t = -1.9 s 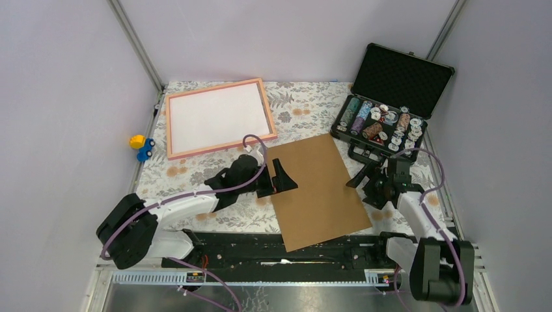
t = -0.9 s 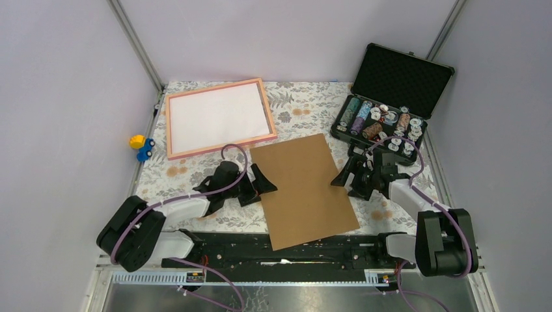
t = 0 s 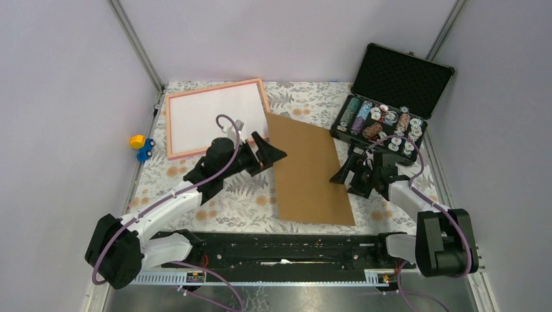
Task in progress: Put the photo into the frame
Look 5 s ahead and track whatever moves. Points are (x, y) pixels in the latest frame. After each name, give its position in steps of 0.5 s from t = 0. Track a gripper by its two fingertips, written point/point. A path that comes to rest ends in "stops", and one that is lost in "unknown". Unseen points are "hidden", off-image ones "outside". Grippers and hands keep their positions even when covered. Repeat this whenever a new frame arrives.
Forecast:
brown backing board: (309, 172) (303, 166) (299, 166) (293, 166) (281, 155) (263, 127) (233, 111) (212, 107) (212, 111) stops
robot's left gripper: (274, 164)/(287, 155) (286, 159)/(298, 150) (278, 160)/(285, 157) (275, 156)/(276, 156) (267, 146)/(267, 146) (250, 127)/(250, 128) (218, 117)/(219, 117) (201, 119)/(201, 119) (202, 123)/(202, 123) stops
robot's right gripper: (330, 180)/(345, 190) (320, 181)/(333, 192) (319, 180)/(331, 191) (321, 179)/(334, 189) (325, 175)/(342, 183) (311, 169)/(330, 175) (288, 147)/(304, 159) (269, 136)/(279, 146) (270, 132)/(275, 141) (271, 134)/(274, 140) (280, 142)/(282, 145)

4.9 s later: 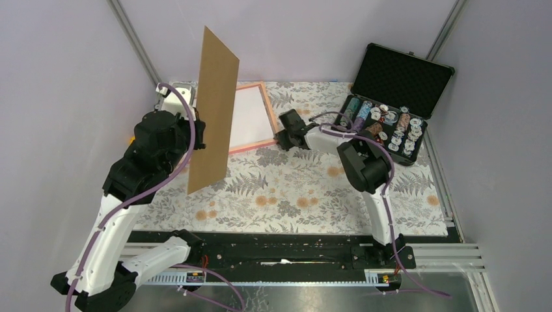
brown backing board: (213, 111) (226, 115) (251, 115) (253, 116) (247, 133) (249, 134) (248, 138) (247, 142) (247, 149) stops
pink wooden picture frame: (222, 122) (242, 149) (251, 151) stops
robot's left gripper: (203, 122)/(203, 122) (219, 119)/(219, 119) (248, 118)/(248, 118) (253, 122)/(253, 122) (255, 136)/(255, 136) (259, 133)/(259, 133) (256, 142)/(256, 142) (255, 144)/(255, 144) (252, 154)/(258, 164) (254, 155)/(265, 175) (260, 159)/(275, 178)
robot's right gripper: (277, 140)/(279, 144) (307, 141)/(310, 144) (317, 138)/(320, 140) stops

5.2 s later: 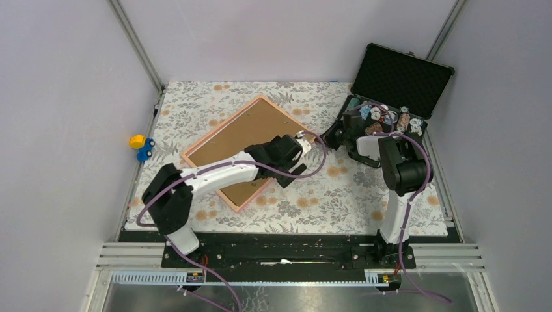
brown backing board: (248, 150) (249, 150) (249, 150) (247, 151) (266, 150) (273, 149) stops
pink wooden picture frame: (248, 151) (249, 150) (249, 150) (247, 151) (266, 150) (273, 150) stops
robot's left gripper: (269, 159)/(285, 178) (236, 124)/(260, 126) (199, 123)/(215, 110) (210, 131)/(223, 116) (227, 159)/(241, 146) (225, 170)/(238, 157) stops
robot's right gripper: (317, 139)/(317, 139) (316, 139)/(317, 140) (308, 133)/(315, 141) (301, 131)/(309, 139) (306, 133)/(320, 139) (314, 160)/(331, 163) (314, 155)/(336, 157) (306, 157)/(325, 164) (308, 167)/(318, 171) (305, 169)/(316, 173) (308, 172)/(315, 173)

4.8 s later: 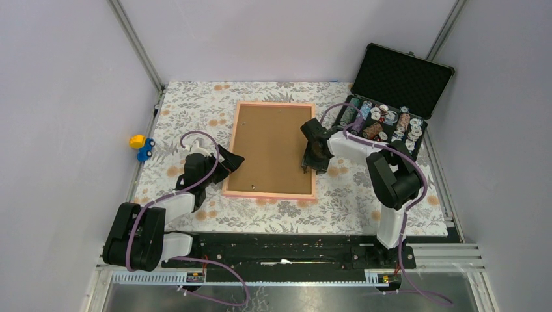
brown backing board: (271, 150) (271, 150) (271, 150) (271, 150) (271, 150) (270, 152) (258, 156) stops
pink wooden picture frame: (271, 150) (271, 150) (271, 150) (271, 150) (271, 150) (270, 152) (258, 156) stops
robot's left gripper: (229, 168)/(243, 158) (229, 168)/(243, 157) (229, 167)/(243, 157) (226, 163)/(240, 154) (228, 168)/(244, 157) (234, 193)/(252, 179) stops
robot's right gripper: (306, 170)/(316, 173) (309, 172)/(315, 173) (310, 173)/(315, 171) (304, 166)/(319, 164) (307, 165)/(316, 164) (307, 169)/(308, 169) (283, 181)/(297, 187) (303, 149)/(321, 154) (298, 142)/(315, 147) (297, 144)/(312, 149) (297, 145)/(311, 150)

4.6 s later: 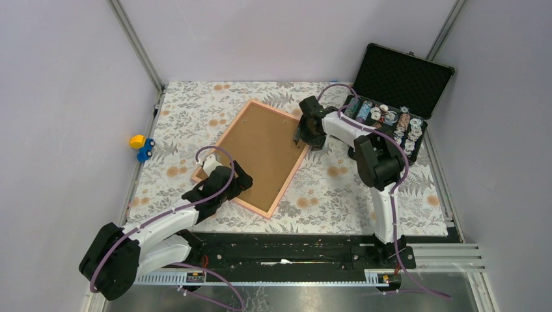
brown backing board: (256, 157) (256, 157) (256, 157) (256, 157) (256, 157) (262, 162) (268, 163) (271, 161) (273, 158) stops
pink wooden picture frame: (256, 157) (256, 157) (256, 157) (256, 157) (256, 157) (262, 162) (268, 163) (271, 161) (273, 158) stops
robot's left gripper: (232, 190)/(250, 178) (232, 190)/(250, 178) (232, 190)/(250, 178) (232, 190)/(250, 178) (232, 190)/(250, 178) (234, 188)/(255, 180) (235, 196)/(255, 186) (238, 213)/(257, 201) (245, 202)/(263, 189) (239, 200)/(258, 188) (235, 195)/(253, 182)
robot's right gripper: (297, 144)/(312, 149) (297, 146)/(310, 150) (297, 149)/(309, 151) (299, 150)/(309, 151) (303, 151)/(310, 150) (305, 145)/(315, 143) (301, 138)/(318, 135) (292, 125)/(308, 121) (297, 124)/(315, 121) (297, 118)/(314, 115) (297, 116)/(314, 114)

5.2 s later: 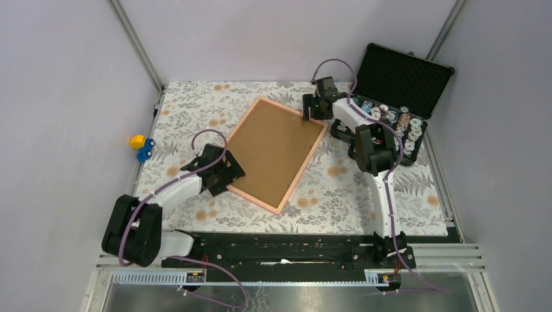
brown backing board: (271, 153) (267, 165) (272, 169) (277, 167) (278, 172) (278, 172) (278, 171) stops
pink wooden picture frame: (271, 153) (267, 165) (272, 169) (277, 167) (278, 172) (278, 172) (278, 171) stops
robot's left gripper: (226, 188)/(244, 175) (206, 177)/(225, 164) (217, 166)/(234, 154) (217, 164)/(235, 153) (215, 171)/(234, 159) (213, 180)/(232, 166) (218, 183)/(235, 170) stops
robot's right gripper: (303, 120)/(317, 120) (310, 157)/(324, 157) (315, 186)/(337, 186) (316, 178)/(337, 177) (317, 175)/(339, 175) (314, 163)/(333, 162) (318, 163)/(333, 162) (321, 160)/(331, 160) (322, 154)/(330, 156) stops

